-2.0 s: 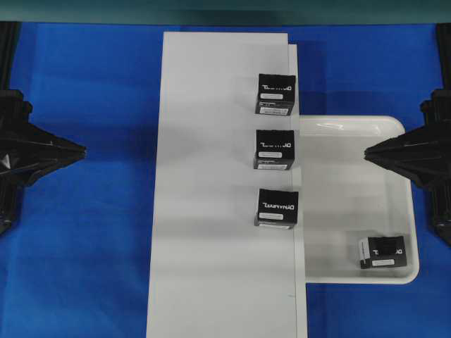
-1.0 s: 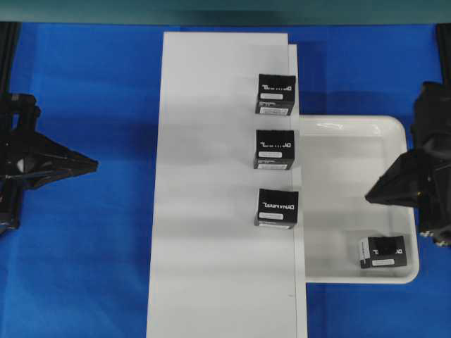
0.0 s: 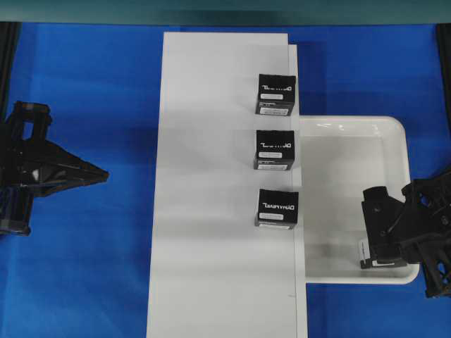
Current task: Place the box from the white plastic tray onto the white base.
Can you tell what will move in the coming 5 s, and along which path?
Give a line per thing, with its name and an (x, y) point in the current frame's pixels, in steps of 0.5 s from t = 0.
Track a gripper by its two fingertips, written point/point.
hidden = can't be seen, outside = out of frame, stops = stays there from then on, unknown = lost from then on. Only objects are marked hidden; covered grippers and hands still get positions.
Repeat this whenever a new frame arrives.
black Dynamixel box: (383, 252) (383, 252) (383, 252) (383, 252) (383, 252) (382, 253) (373, 261) (332, 268) (298, 267) (285, 270) (283, 274)
robot's right gripper: (405, 262)/(403, 254) (400, 283)/(389, 232) (390, 277)/(382, 228) (382, 278)/(375, 230) (383, 272)/(380, 241) (385, 273)/(382, 243) (372, 281)/(371, 248) (328, 296)/(328, 259) (289, 290)/(291, 254) (273, 295)/(275, 260) (275, 300)/(276, 266)

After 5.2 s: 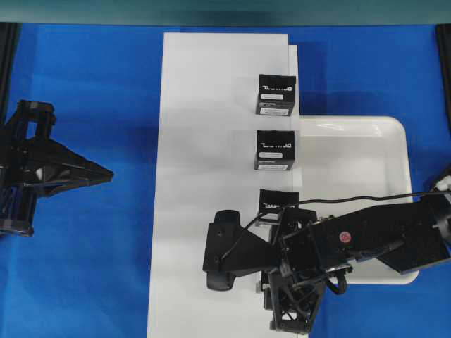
robot's left gripper: (106, 180)/(106, 180) (107, 180)/(107, 181) (106, 180)/(106, 180) (105, 180)/(105, 180) (100, 176)/(100, 176) (100, 179)/(100, 179) (100, 180)/(100, 180) (99, 180)/(99, 180) (97, 179)/(97, 179) (84, 174)/(84, 174) (78, 172)/(78, 172)
robot's right gripper: (273, 301)/(275, 266) (273, 300)/(274, 266) (273, 300)/(274, 266) (273, 309)/(276, 256) (268, 307)/(271, 251) (266, 302)/(266, 242) (292, 260)/(291, 200) (329, 207)/(330, 149) (380, 196)/(378, 138) (399, 176)/(396, 118) (395, 176)/(393, 119)

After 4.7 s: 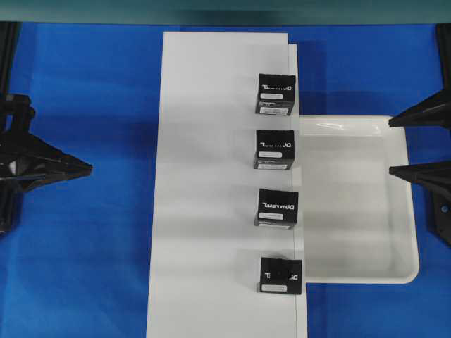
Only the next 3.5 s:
robot's left gripper: (81, 173)/(81, 173) (78, 172)/(78, 172) (78, 172)/(78, 172) (79, 172)/(79, 172) (79, 172)/(79, 172) (79, 173)/(79, 173) (70, 171)/(70, 171) (56, 169)/(56, 169)
robot's right gripper: (397, 176)/(394, 119) (394, 175)/(393, 119) (390, 172)/(390, 116) (390, 172)/(390, 117) (390, 172)/(391, 117) (390, 172)/(390, 117) (389, 177)/(390, 124) (407, 177)/(405, 122)

